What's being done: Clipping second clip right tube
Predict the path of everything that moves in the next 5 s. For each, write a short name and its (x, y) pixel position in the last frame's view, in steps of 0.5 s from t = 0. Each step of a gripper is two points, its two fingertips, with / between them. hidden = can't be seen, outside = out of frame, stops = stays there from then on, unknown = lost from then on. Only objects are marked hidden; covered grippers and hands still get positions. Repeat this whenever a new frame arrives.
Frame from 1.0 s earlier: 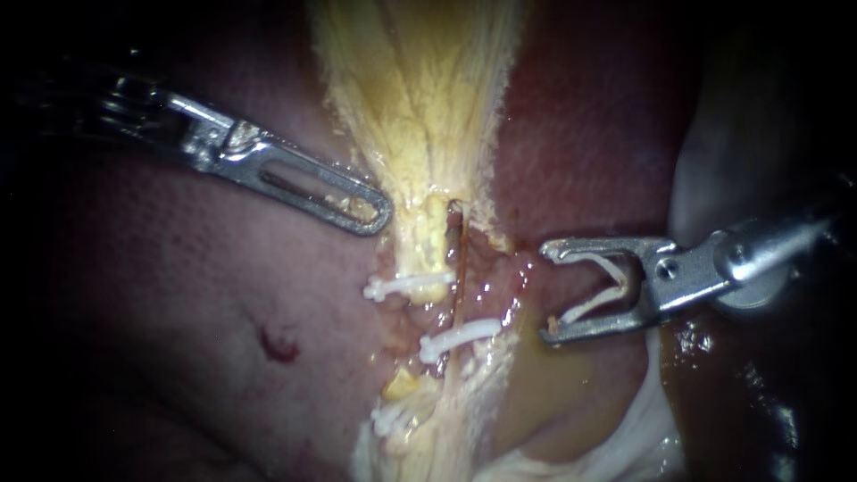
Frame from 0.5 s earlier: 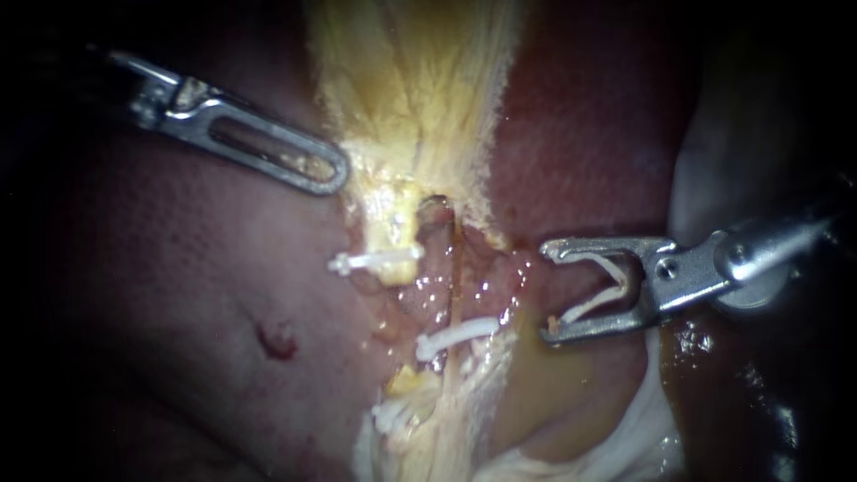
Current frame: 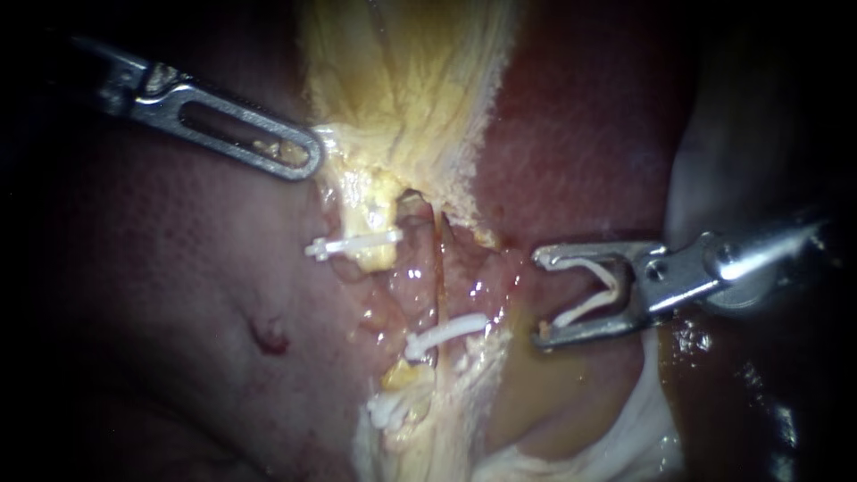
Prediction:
white surgical clip: (583, 289) (548, 293) (513, 296) (478, 300) (458, 301) (439, 301) (440, 312) (444, 347) (445, 369) stops
right gripper: (534, 256)/(536, 340) (505, 262)/(502, 340) (475, 267)/(468, 339) (446, 273)/(434, 339) (423, 275)/(415, 341) (402, 277)/(397, 342) (402, 288)/(397, 353) (397, 323)/(401, 390) (395, 344)/(404, 417) (394, 347)/(406, 418) (394, 342)/(406, 405)

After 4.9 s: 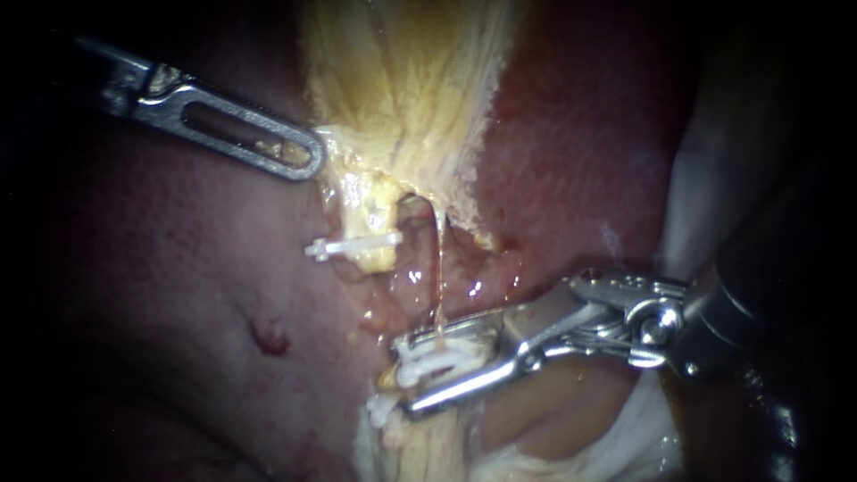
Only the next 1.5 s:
white surgical clip: (446, 364) (442, 358) (438, 352) (435, 348)
right gripper: (395, 341)/(407, 408) (390, 343)/(400, 391) (386, 345)/(394, 373) (383, 345)/(390, 363)

